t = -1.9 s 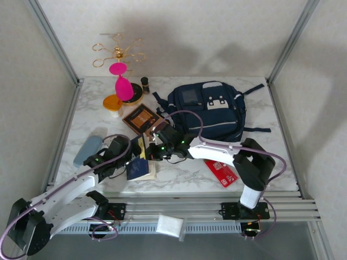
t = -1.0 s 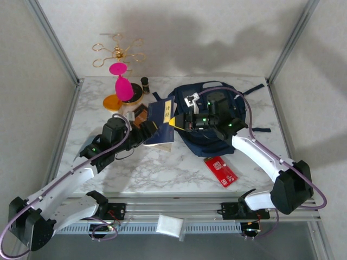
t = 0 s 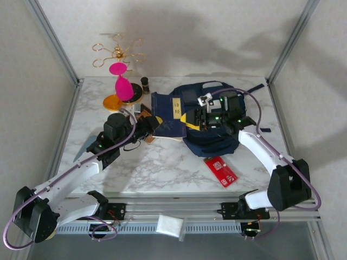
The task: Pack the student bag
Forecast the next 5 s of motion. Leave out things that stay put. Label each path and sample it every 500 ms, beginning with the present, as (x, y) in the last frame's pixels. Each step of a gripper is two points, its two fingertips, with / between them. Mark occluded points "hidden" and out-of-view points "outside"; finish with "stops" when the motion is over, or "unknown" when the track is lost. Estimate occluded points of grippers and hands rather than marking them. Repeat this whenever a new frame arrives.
navy book with yellow label: (169, 115) (177, 109) (182, 106) (207, 99) (244, 103) (252, 109) (256, 111) (257, 110) (245, 123) (218, 126) (207, 125)
robot's left gripper: (161, 121)/(161, 120) (169, 115)/(170, 115) (169, 114)/(170, 113) (171, 114)/(175, 112) (206, 128)/(213, 132) (221, 141)/(225, 146) (220, 138)/(222, 140) (220, 135)/(220, 135) (214, 104)/(214, 104) stops
robot's right gripper: (181, 120)/(186, 124) (185, 116)/(186, 123) (186, 117)/(186, 120) (203, 111)/(203, 111) (248, 112)/(249, 113) (255, 117)/(256, 118) (254, 118)/(254, 119) (254, 118)/(255, 119) (243, 131)/(244, 132) (212, 140)/(213, 141) (209, 128)/(211, 130)

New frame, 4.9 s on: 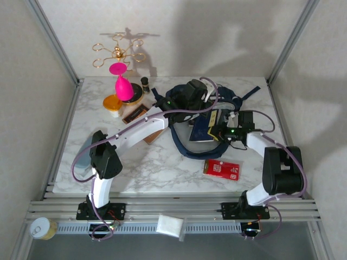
navy book with yellow label: (207, 125) (209, 124) (209, 125) (205, 117) (204, 115) hidden hidden hidden hidden hidden hidden
robot's left gripper: (211, 103)/(212, 103) (212, 103)/(212, 103) (213, 104)/(213, 104) (216, 106)/(216, 106) (216, 106)/(216, 106) (216, 105)/(216, 105) (213, 109)/(213, 109) (194, 129)/(203, 131) (136, 126)/(147, 120) (129, 138)/(138, 130) (130, 140)/(139, 132)
robot's right gripper: (208, 133)/(209, 133) (214, 128)/(222, 133) (210, 142)/(218, 146) (208, 126)/(213, 129) (200, 134)/(204, 137) (192, 123)/(194, 124) (210, 129)/(215, 132) (210, 117)/(218, 120) (170, 128)/(179, 129) (154, 123)/(164, 124) (160, 118)/(173, 118)

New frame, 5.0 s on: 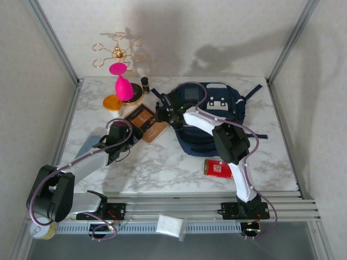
brown and black book: (145, 123) (145, 123) (144, 124) (143, 125) (142, 126) (142, 126) (152, 124) (153, 121) (157, 116) (166, 109) (173, 103)
robot's left gripper: (130, 140)/(139, 132) (129, 141)/(137, 133) (123, 142)/(131, 134) (131, 139)/(137, 132) (131, 139)/(137, 134) (130, 139)/(137, 134) (123, 134)/(132, 125) (137, 131)/(143, 120) (148, 122)/(149, 118) (154, 111)/(154, 109) (163, 106)/(163, 105)
robot's right gripper: (159, 118)/(173, 119) (155, 116)/(168, 115) (147, 128)/(159, 126) (150, 127)/(159, 127) (150, 127)/(155, 128) (152, 127)/(153, 127) (155, 122)/(155, 122) (160, 116)/(160, 116) (168, 117)/(168, 117) (175, 114)/(183, 122) (180, 113)/(182, 120)

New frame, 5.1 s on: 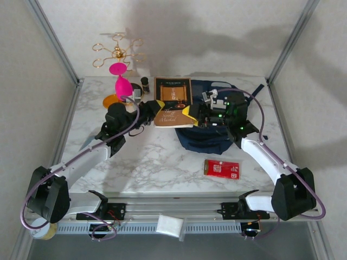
brown and black book: (173, 102) (201, 104) (227, 107) (249, 111) (254, 114) (256, 116) (255, 121) (242, 133) (222, 135) (207, 127) (205, 124)
robot's left gripper: (163, 105)/(164, 104) (169, 108)/(170, 106) (196, 121)/(203, 124) (211, 136)/(217, 142) (213, 136)/(215, 138) (213, 124)/(214, 125) (210, 111)/(211, 111) (219, 105)/(219, 105) (225, 106)/(226, 106) (225, 106)/(225, 106) (220, 105)/(221, 105)
robot's right gripper: (183, 112)/(185, 117) (192, 117)/(192, 117) (235, 115)/(236, 116) (252, 118)/(253, 119) (252, 120)/(252, 121) (254, 124)/(255, 126) (255, 129)/(256, 131) (248, 136)/(249, 138) (218, 144)/(218, 145) (212, 134)/(213, 135) (212, 131)/(218, 135)

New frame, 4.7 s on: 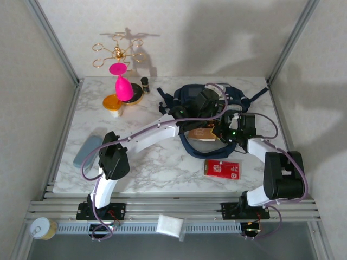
brown and black book: (204, 123) (205, 125) (206, 126) (206, 116) (205, 115) hidden hidden hidden hidden hidden hidden
robot's left gripper: (223, 105)/(223, 105) (221, 105)/(221, 105) (221, 106)/(221, 106) (217, 108)/(217, 108) (218, 111)/(218, 111) (206, 125)/(216, 127) (171, 114)/(182, 111) (168, 114)/(176, 111) (173, 113)/(174, 113) (174, 124)/(174, 124) (178, 125)/(178, 124)
robot's right gripper: (211, 131)/(213, 133) (213, 134)/(220, 139) (207, 147)/(210, 148) (212, 132)/(214, 133) (219, 133)/(222, 135) (230, 132)/(235, 136) (222, 139)/(231, 146) (221, 144)/(229, 150) (225, 142)/(229, 146) (232, 122)/(241, 129) (217, 125)/(228, 130)

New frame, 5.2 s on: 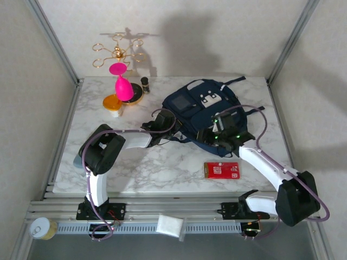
robot's left gripper: (180, 125)/(180, 125) (181, 125)/(181, 124) (183, 129)/(183, 128) (186, 128)/(186, 127) (186, 129)/(187, 128) (186, 128)/(187, 128) (189, 127)/(189, 127) (190, 127)/(190, 127) (190, 126)/(190, 126) (189, 126)/(190, 125) (187, 123)/(187, 122)
robot's right gripper: (200, 136)/(209, 139) (182, 142)/(187, 143) (186, 138)/(191, 139) (190, 137)/(196, 137) (193, 142)/(200, 141) (188, 142)/(196, 141) (187, 144)/(194, 144) (191, 139)/(197, 140) (191, 136)/(197, 136) (194, 136)/(195, 136) (198, 137)/(198, 137)

